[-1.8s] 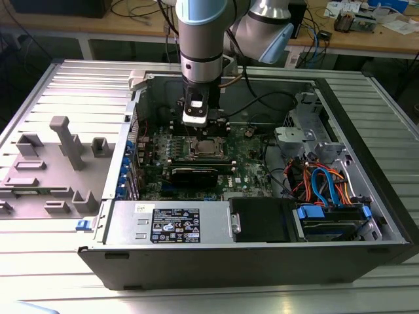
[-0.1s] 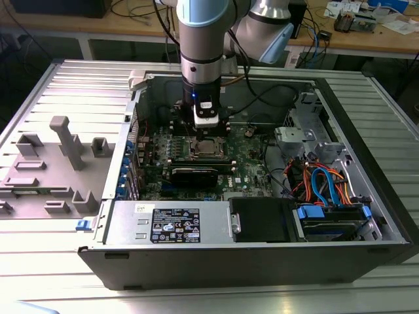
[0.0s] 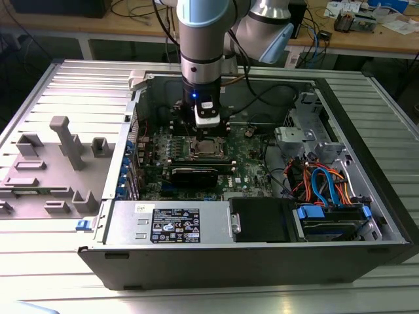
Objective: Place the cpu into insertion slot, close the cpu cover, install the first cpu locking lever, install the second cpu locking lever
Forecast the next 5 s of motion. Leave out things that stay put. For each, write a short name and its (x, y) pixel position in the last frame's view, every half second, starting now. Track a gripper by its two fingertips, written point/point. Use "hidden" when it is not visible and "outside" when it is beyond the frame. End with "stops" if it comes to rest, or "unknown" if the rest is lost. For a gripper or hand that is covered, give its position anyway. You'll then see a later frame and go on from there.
gripper: (202, 139)/(202, 139) (201, 139)/(201, 139) (201, 140)/(201, 140) (200, 140)/(200, 140) (200, 142)/(199, 142) (199, 143)/(199, 143) (199, 144)/(199, 144) (199, 144)/(199, 144) (197, 145)/(197, 145) stops

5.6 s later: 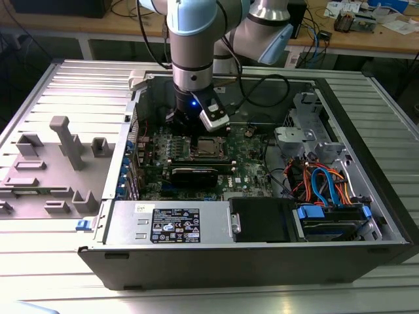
gripper: (195, 146)/(195, 146) (196, 144)/(196, 145) (199, 144)/(199, 144) (203, 145)/(203, 145) (205, 145)/(205, 145) (205, 145)/(205, 145) (205, 143)/(205, 143) (205, 143)/(205, 143) stops

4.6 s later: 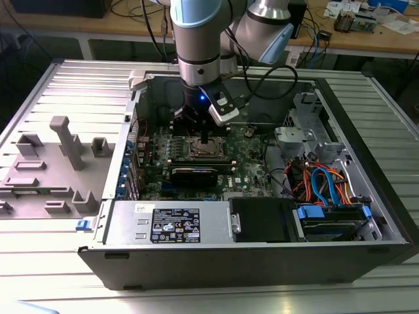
gripper: (205, 142)/(205, 142) (206, 140)/(205, 140) (205, 140)/(205, 140) (200, 140)/(200, 140) (197, 140)/(197, 140) (192, 140)/(191, 140) (187, 140)/(187, 140) stops

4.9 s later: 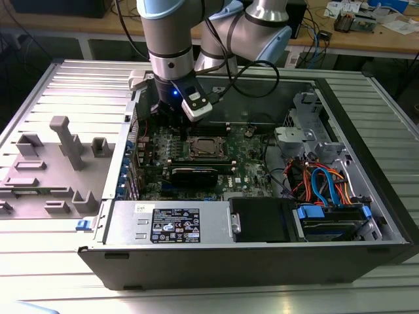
gripper: (185, 139)/(184, 139) (185, 138)/(184, 138) (185, 138)/(184, 138) (185, 138)/(184, 138) (185, 138)/(184, 138) (185, 137)/(184, 137) (184, 136)/(184, 136) (180, 136)/(179, 137) (180, 134)/(179, 134) stops

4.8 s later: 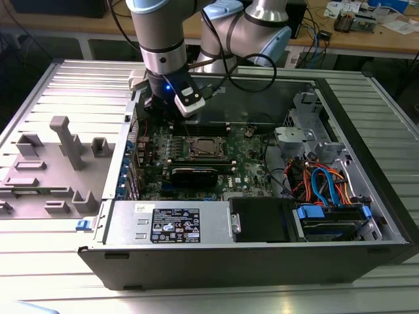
metal cpu locking lever: (187, 131) (187, 131) (187, 131) (187, 131) (188, 130) (188, 130) (189, 130) (190, 129) (193, 129) (202, 131) (202, 131)
gripper: (180, 132)/(179, 132) (180, 130)/(179, 130) (180, 130)/(179, 130) (178, 130)/(178, 130) (178, 129)/(178, 129) (179, 126)/(178, 126) (182, 126)/(181, 126) (186, 126)/(185, 126) (188, 127)/(188, 127) (191, 127)/(191, 127) (192, 128)/(192, 128)

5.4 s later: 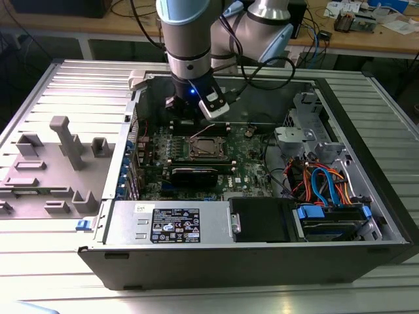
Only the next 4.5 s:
gripper: (198, 128)/(198, 128) (200, 128)/(200, 128) (200, 129)/(200, 129) (201, 130)/(201, 130) (202, 130)/(202, 130) (203, 129)/(203, 129) (206, 129)/(205, 129) stops

